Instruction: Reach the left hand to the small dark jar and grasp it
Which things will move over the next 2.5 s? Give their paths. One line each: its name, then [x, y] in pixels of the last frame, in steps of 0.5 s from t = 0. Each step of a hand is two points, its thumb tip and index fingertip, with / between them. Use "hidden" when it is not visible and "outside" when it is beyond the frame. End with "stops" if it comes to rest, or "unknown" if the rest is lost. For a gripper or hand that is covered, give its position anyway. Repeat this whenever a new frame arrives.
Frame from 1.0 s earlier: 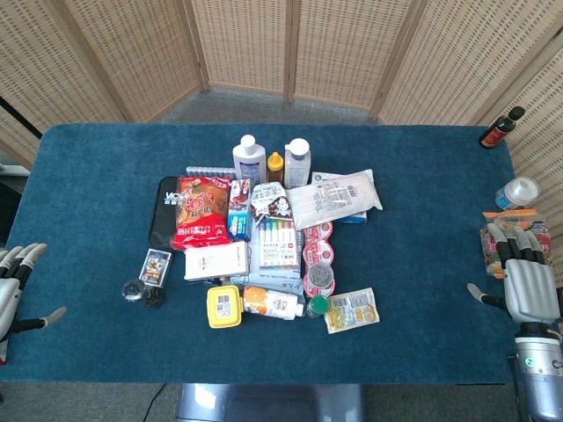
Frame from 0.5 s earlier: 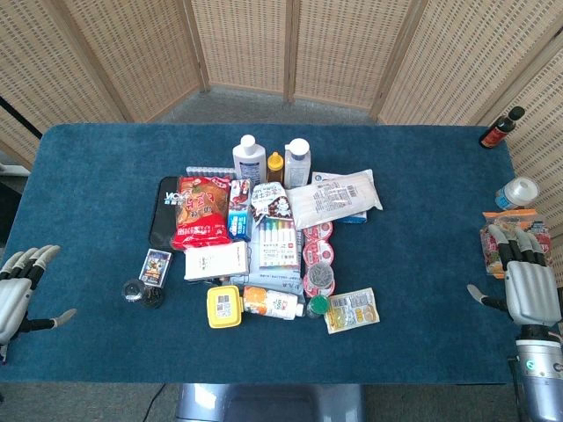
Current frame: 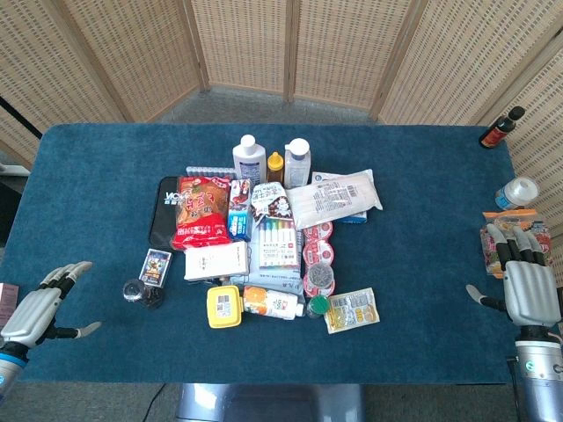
small dark jar: [143, 294] [143, 294] [142, 293] [132, 283] [100, 251] [76, 216]
left hand: [100, 324]/[91, 264] [127, 322]/[122, 265] [151, 311]/[152, 264] [141, 283]/[140, 273] [112, 251]/[113, 244] [86, 215]/[89, 209]

